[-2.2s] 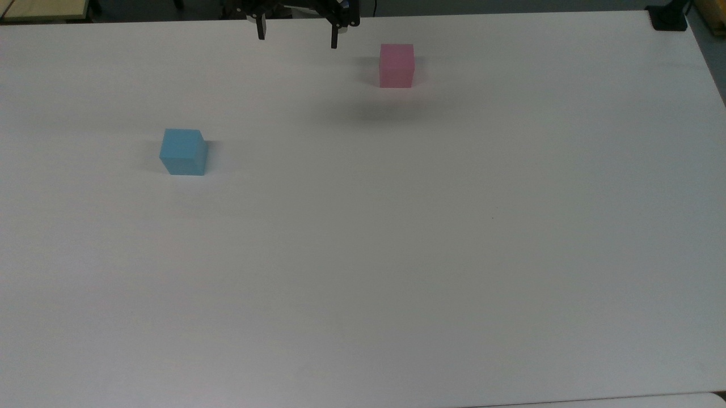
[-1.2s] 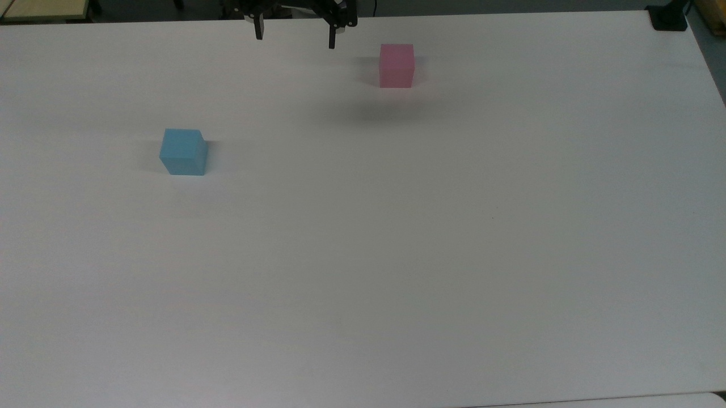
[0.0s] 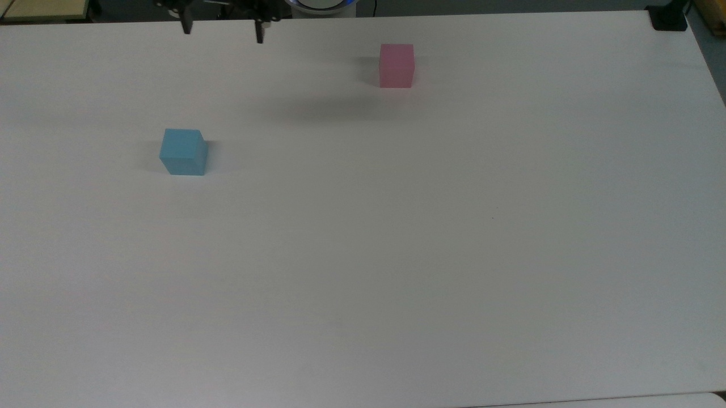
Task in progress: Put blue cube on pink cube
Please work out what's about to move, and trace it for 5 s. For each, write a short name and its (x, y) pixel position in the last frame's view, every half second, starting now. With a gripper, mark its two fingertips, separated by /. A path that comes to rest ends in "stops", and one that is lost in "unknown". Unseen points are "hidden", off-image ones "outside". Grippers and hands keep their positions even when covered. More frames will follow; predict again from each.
blue cube: (184, 152) (184, 152) (184, 152) (184, 152) (184, 152) (183, 152) (181, 151) (176, 146) (151, 94) (226, 97) (323, 103)
gripper: (190, 30)/(255, 39) (114, 32)/(176, 40) (106, 59)/(167, 68) (137, 112)/(191, 118) (163, 141)/(212, 145) (159, 147)/(207, 152) (170, 159)/(201, 161) (163, 151)/(195, 154) (127, 85)/(167, 90) (190, 101)/(230, 104) (321, 104)/(361, 105)

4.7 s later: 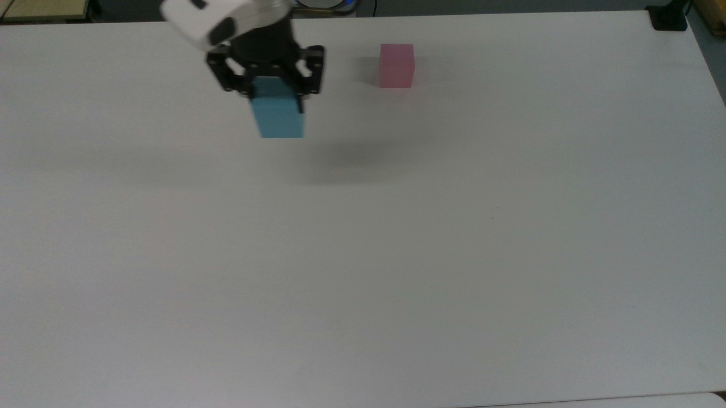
blue cube: (277, 107) (349, 101) (402, 33) (413, 9) (413, 0) (404, 20) (402, 35) (401, 37) (399, 42) stops
gripper: (250, 107)/(290, 109) (330, 103)/(370, 103) (387, 34)/(423, 34) outside outside (394, 31)/(424, 31) (392, 45)/(421, 44) (392, 45)/(421, 46) (384, 43)/(427, 45) (383, 40)/(430, 43) outside

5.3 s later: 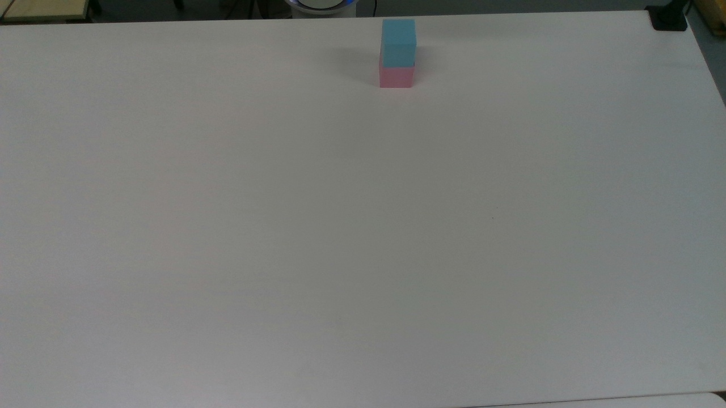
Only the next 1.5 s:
gripper: outside (315, 11)/(381, 11) (280, 32)/(346, 32) (270, 31)/(336, 32)

